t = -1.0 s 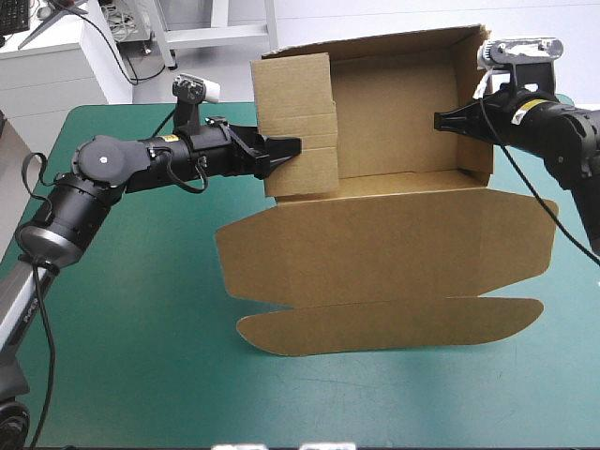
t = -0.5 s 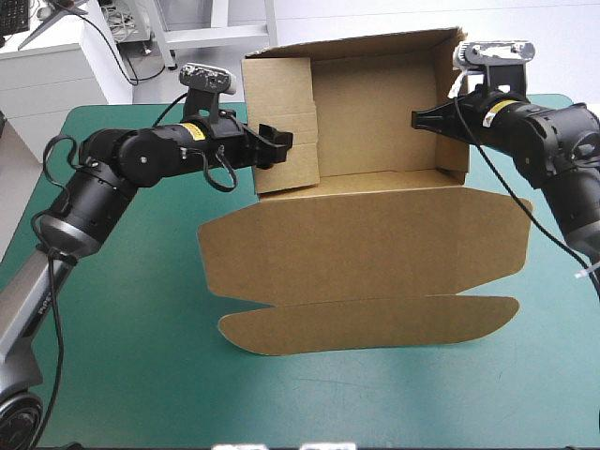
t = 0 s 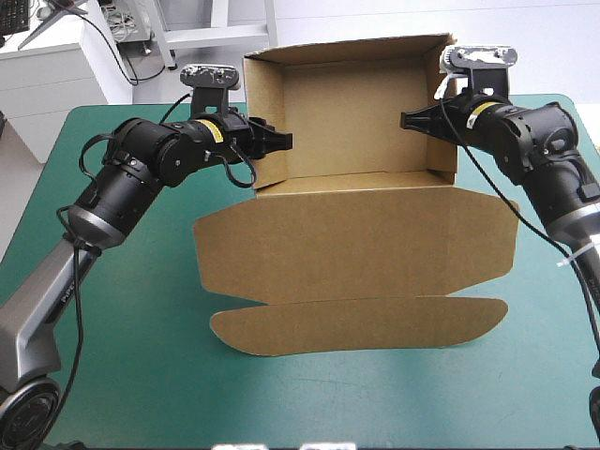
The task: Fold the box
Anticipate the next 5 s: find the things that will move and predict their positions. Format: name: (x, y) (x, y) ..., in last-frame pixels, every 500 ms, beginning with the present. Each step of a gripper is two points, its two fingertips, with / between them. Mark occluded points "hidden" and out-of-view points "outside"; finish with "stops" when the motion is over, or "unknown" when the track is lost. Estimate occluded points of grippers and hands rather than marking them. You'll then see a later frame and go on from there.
brown cardboard box: (354, 202) (350, 209) (337, 300) (337, 312) stops
left gripper: (274, 131)/(266, 134) (266, 136)/(259, 138) (265, 210)/(257, 210) (262, 221)/(253, 221) (268, 218)/(244, 215) (274, 215)/(233, 208) (234, 201)/(193, 195) (194, 187)/(152, 181) (169, 197)/(126, 192) (166, 245)/(124, 240) (162, 289)/(120, 284)
right gripper: (432, 125)/(441, 125) (432, 130)/(441, 130) (410, 197)/(418, 197) (404, 215)/(413, 215) (396, 217)/(423, 213) (389, 219)/(435, 212) (416, 203)/(461, 197) (444, 188)/(487, 183) (457, 192)/(499, 187) (450, 227)/(489, 220) (434, 249)/(471, 239)

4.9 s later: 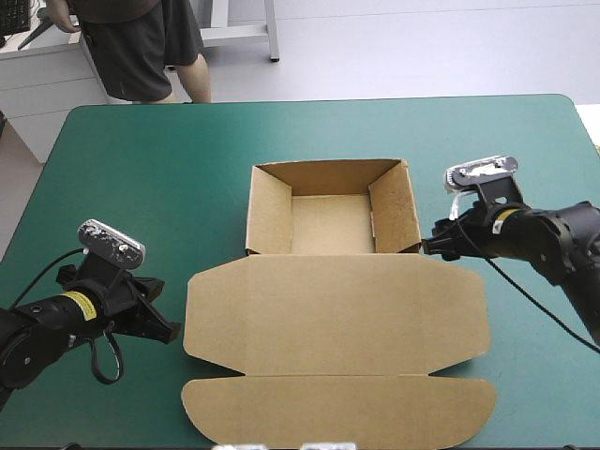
brown cardboard box: (337, 312) (337, 312) (344, 312) (384, 307) (458, 278) (489, 268) (492, 270) stops
left gripper: (163, 284)/(122, 279) (156, 307)/(114, 298) (156, 310)/(113, 301) (156, 310)/(113, 301) (155, 310)/(113, 301) (158, 317)/(117, 308) (163, 330)/(125, 320) (167, 326)/(129, 316) (170, 320)/(131, 311) (170, 329)/(129, 321) (168, 342)/(127, 333)
right gripper: (443, 256)/(481, 247) (401, 226)/(438, 218) (391, 223)/(423, 217) (424, 205)/(433, 202) (531, 190)/(540, 190) (568, 184)/(587, 186) (560, 184)/(596, 187) (571, 169)/(598, 173) (539, 174)/(577, 176) (519, 226)/(562, 227) (504, 290)/(550, 287)

